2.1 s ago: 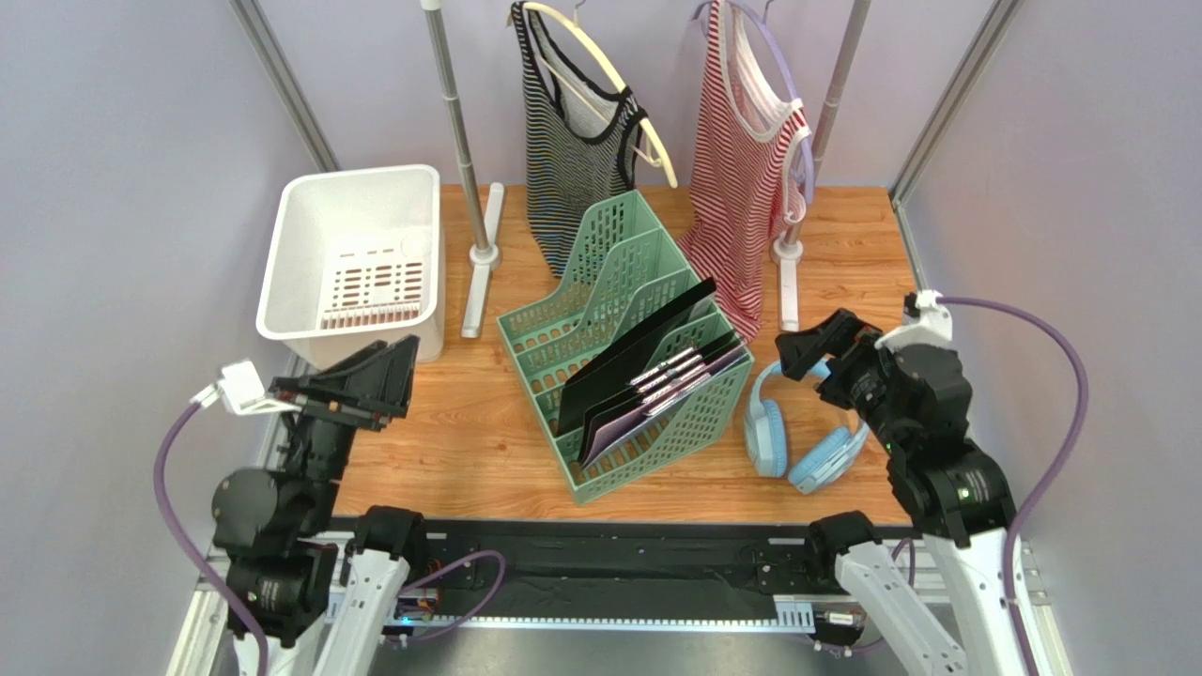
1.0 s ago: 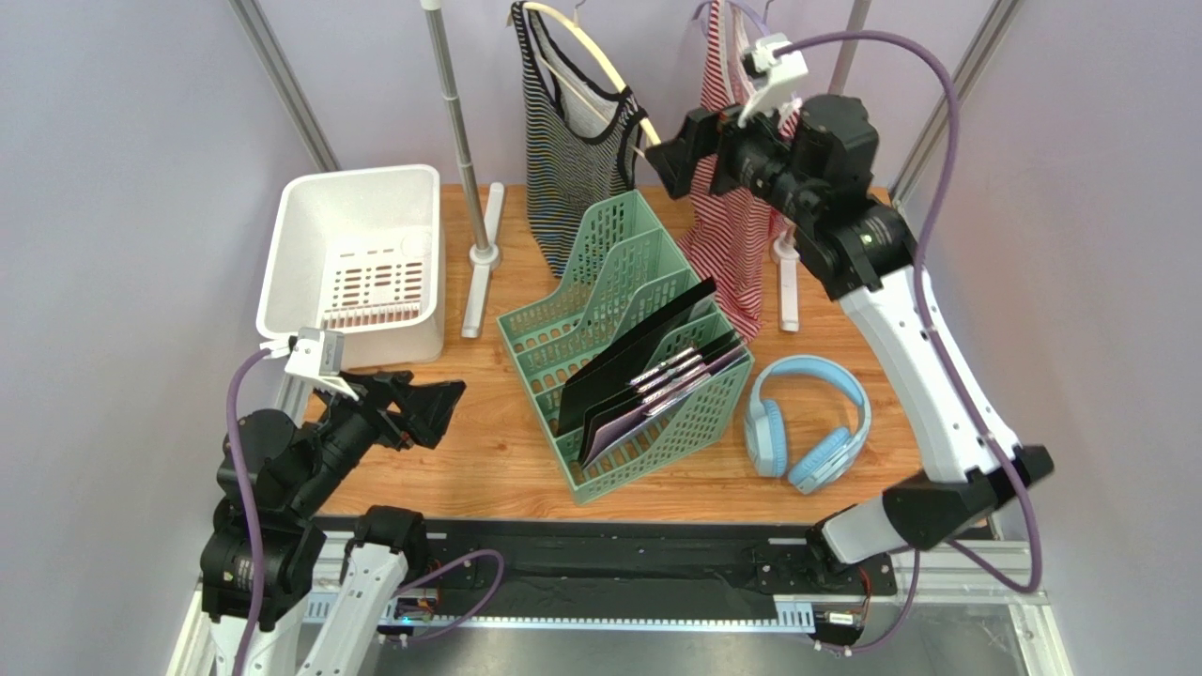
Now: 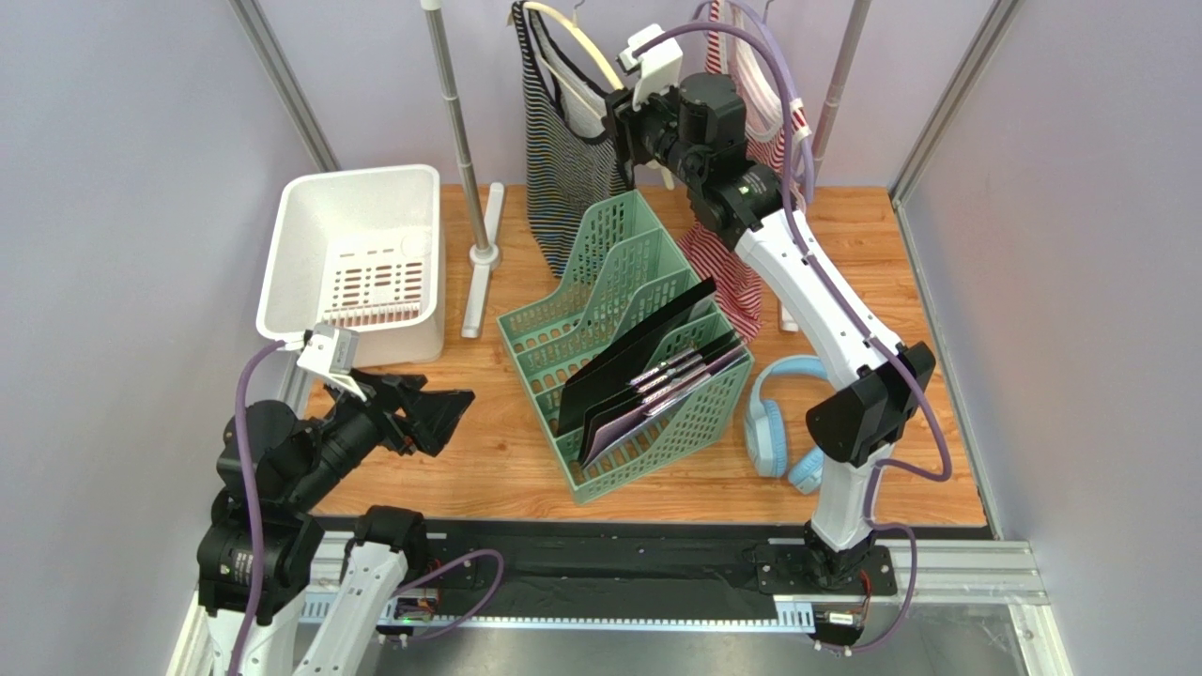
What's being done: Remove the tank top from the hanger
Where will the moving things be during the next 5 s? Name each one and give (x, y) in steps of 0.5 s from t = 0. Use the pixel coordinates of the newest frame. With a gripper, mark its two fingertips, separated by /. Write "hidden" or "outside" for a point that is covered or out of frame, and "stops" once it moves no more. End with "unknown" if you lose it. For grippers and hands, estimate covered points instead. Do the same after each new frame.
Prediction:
black-and-white striped tank top: (577, 161) (577, 159) (578, 158) (589, 154) (608, 162) (638, 174) (681, 188) (730, 205) (755, 232) (757, 260) (756, 269)
cream hanger: (597, 81) (596, 77) (599, 73) (628, 61) (659, 72) (687, 80) (733, 90) (787, 122) (801, 169) (789, 204) (787, 220)
robot's left gripper: (426, 374)/(471, 387) (431, 378)/(473, 392) (432, 381)/(473, 395) (433, 382)/(473, 396) (452, 354)/(488, 367) (475, 328)/(505, 340) (543, 280)/(568, 294) (580, 231)/(610, 253) (652, 131)/(697, 156) (673, 120)/(715, 139) (676, 113)/(711, 127)
robot's right gripper: (604, 120)/(626, 109) (611, 109)/(615, 107) (619, 105)/(623, 103) (645, 94)/(650, 92) (676, 113)/(681, 111) (709, 139)/(714, 137) (755, 155)/(760, 153) (829, 186)/(836, 184) (824, 235)/(830, 233) (822, 265)/(827, 263) (817, 284)/(822, 282)

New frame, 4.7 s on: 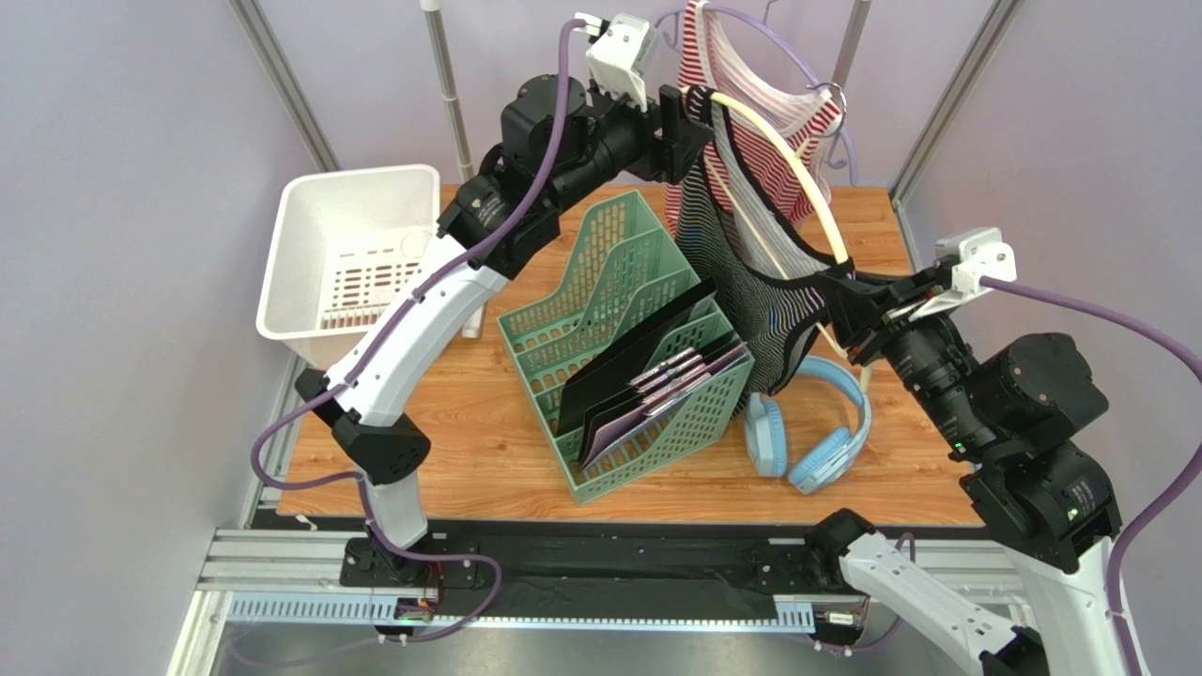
black-and-white striped tank top: (757, 263) (756, 272) (757, 280) (767, 302) (778, 319) (777, 323) (753, 316) (751, 322) stops
cream hanger: (787, 210) (787, 225) (791, 238) (805, 264) (820, 274) (826, 234) (781, 183) (767, 193) (762, 202) (762, 204) (753, 208)
robot's left gripper: (673, 114)/(714, 131) (677, 114)/(706, 124) (697, 122)/(697, 122) (683, 126)/(683, 126) (677, 136)/(677, 136) (683, 169)/(683, 169) (666, 184)/(687, 193) (694, 191)/(719, 208) (761, 210)/(787, 222) (765, 215)/(791, 224) (770, 217)/(794, 227)
robot's right gripper: (817, 271)/(822, 270) (818, 290)/(823, 288) (821, 301)/(826, 299) (841, 349)/(845, 347) (862, 366)/(866, 363) (873, 342)/(877, 339) (808, 254)/(813, 253) (794, 251)/(799, 250) (783, 265)/(788, 264) stops

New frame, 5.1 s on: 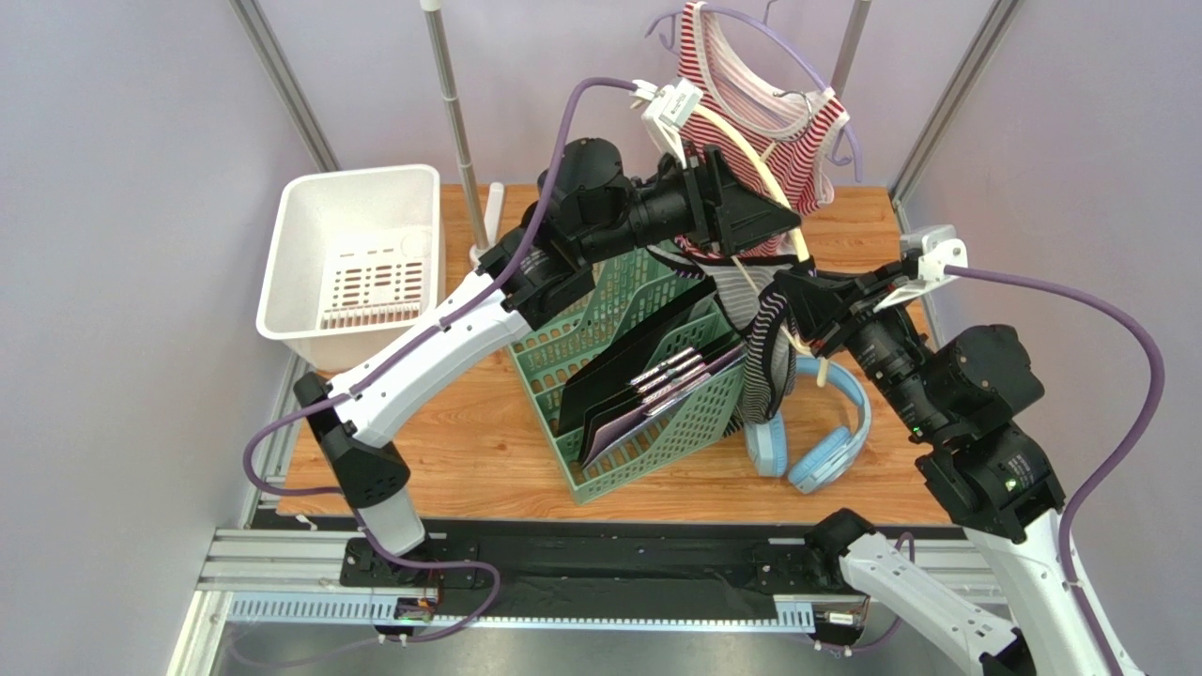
cream hanger: (751, 214) (744, 211) (735, 160) (724, 154) (725, 154) (727, 149) (727, 152) (731, 148) (737, 139) (750, 133) (772, 115)
robot's left gripper: (777, 209)/(800, 217) (799, 206)/(804, 206) (800, 202)/(800, 202) (790, 190)/(790, 190) (792, 192)/(792, 192) (794, 194)/(794, 194) (787, 191)/(797, 191) (741, 203)/(764, 209) (731, 253)/(755, 283) (763, 296)/(766, 301) (792, 332)/(792, 332)
robot's right gripper: (777, 271)/(782, 270) (773, 281)/(778, 279) (765, 287)/(774, 284) (771, 284)/(799, 276) (769, 237)/(797, 228) (768, 226)/(770, 225) (769, 224)/(771, 224) (773, 221)/(775, 220) (774, 215)/(776, 215) (781, 215)/(783, 214) (794, 191)/(796, 191)

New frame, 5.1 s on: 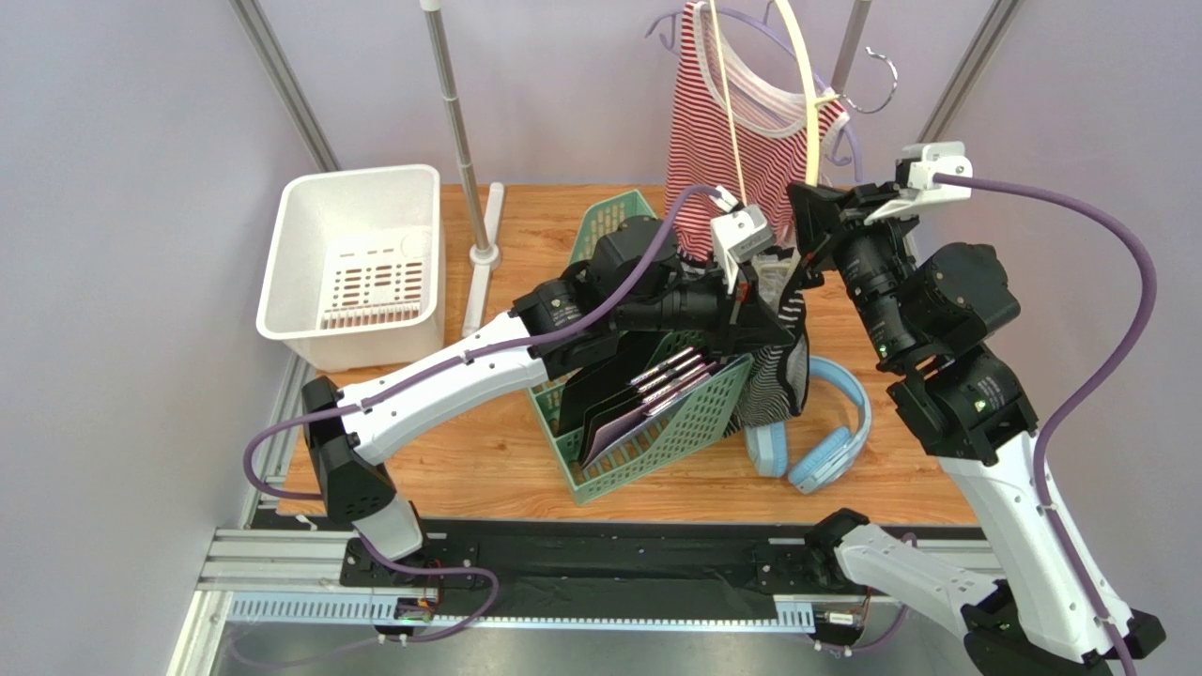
black-and-white striped tank top: (766, 346) (772, 349) (779, 353) (776, 361) (772, 364) (770, 364) (770, 364) (770, 364) (770, 364) (774, 359) (776, 321)
cream hanger: (778, 109) (844, 94) (818, 112) (756, 115) (700, 82) (682, 59) (676, 54) (677, 57) (700, 80) stops
robot's left gripper: (793, 337)/(793, 337) (786, 337)/(786, 337) (788, 330)/(788, 330) (785, 330)/(785, 330) (778, 320)/(778, 320) (772, 311)/(772, 311) (773, 312)/(773, 312) (772, 313)/(772, 313) (772, 314)/(772, 314) (773, 307)/(773, 307) (805, 266)/(805, 266)
robot's right gripper: (796, 185)/(798, 185) (849, 158)/(851, 158) (852, 191)/(855, 190) (801, 202)/(803, 202) (719, 117)/(721, 117) (711, 100)/(713, 99) (702, 69)/(704, 68) (693, 80)/(694, 80) (689, 80)/(745, 71) (776, 100)/(845, 99) (823, 247)/(887, 256)

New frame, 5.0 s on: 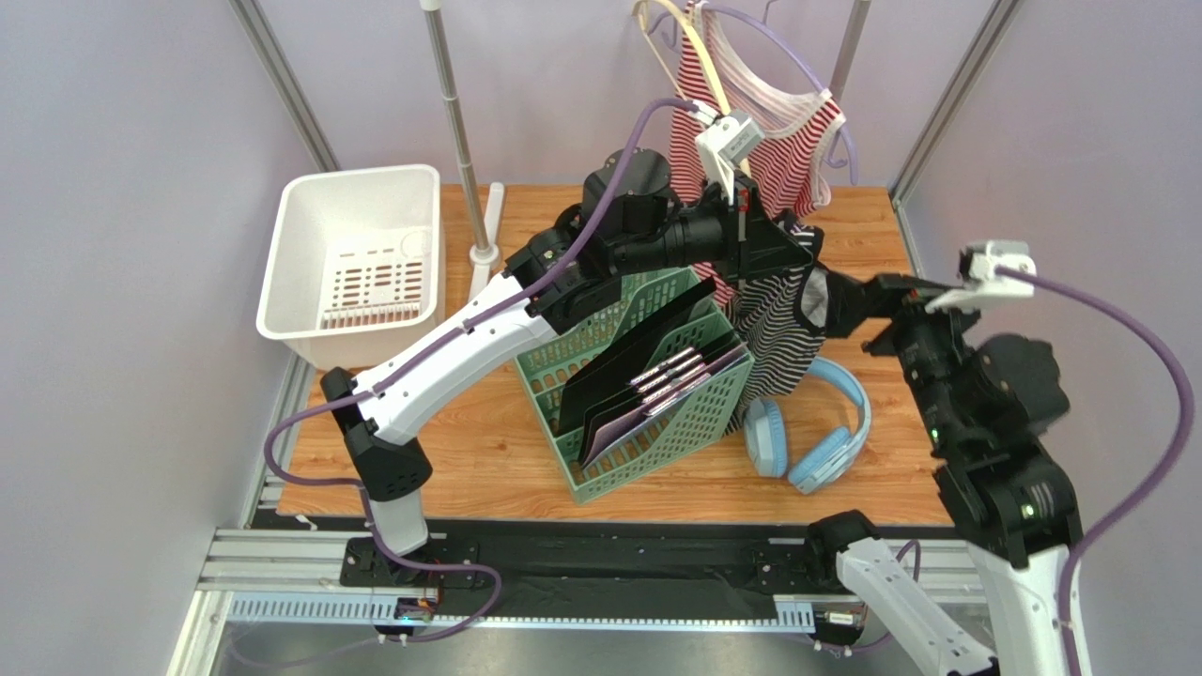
black-and-white striped tank top: (776, 319) (796, 319) (793, 328) (789, 338) (809, 321) (819, 318) (831, 327) (808, 343) (566, 186) (381, 220) (375, 244)
robot's left gripper: (812, 257)/(812, 257) (832, 225)/(832, 225) (853, 241)/(853, 241) (850, 263)/(851, 263) (742, 267)/(775, 313) (799, 295)/(823, 368) (846, 319)/(859, 358) (823, 318)/(823, 318) (543, 156)/(543, 156) (359, 153)/(359, 153) (352, 190)/(352, 190)
robot's right gripper: (830, 268)/(893, 276) (786, 335)/(842, 333) (766, 335)/(798, 325) (792, 312)/(792, 312) (842, 253)/(842, 253) (829, 254)/(829, 254) (846, 274)/(846, 274) (835, 285)/(847, 276) (827, 296)/(860, 277) (796, 295)/(835, 284) (790, 303)/(832, 296)

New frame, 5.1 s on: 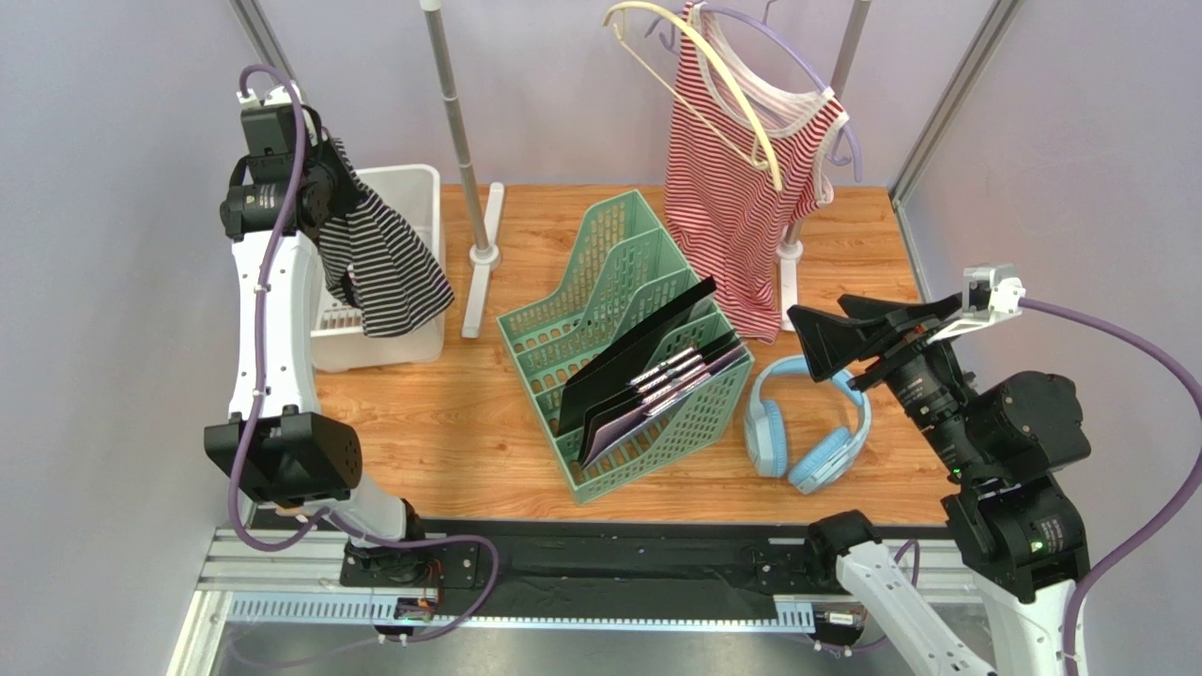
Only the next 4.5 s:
black-and-white striped tank top: (374, 248) (377, 265) (374, 275) stops
red-and-white striped tank top: (744, 173) (744, 173) (744, 173) (744, 173) (744, 173) (744, 173) (743, 173) (740, 173) (756, 180) (769, 190)
purple hanger: (764, 73) (764, 73) (764, 73) (764, 73) (764, 73) (764, 73) (767, 72) (774, 70) (788, 70) (806, 82)
robot's left gripper: (352, 191)/(352, 191) (356, 207)/(356, 207) (346, 233)/(388, 198) (432, 267)/(470, 239) (543, 326)/(576, 330) (577, 370)/(601, 399) (569, 365)/(592, 396) (573, 368)/(592, 401) (580, 375)/(598, 407) (591, 377)/(608, 411)
robot's right gripper: (791, 302)/(834, 296) (793, 268)/(845, 284) (795, 256)/(849, 274) (803, 248)/(862, 263) (819, 141)/(881, 155) (810, 113)/(860, 119) (806, 109)/(832, 111) (799, 116)/(804, 116) (814, 108)/(819, 108) (830, 101)/(836, 102)

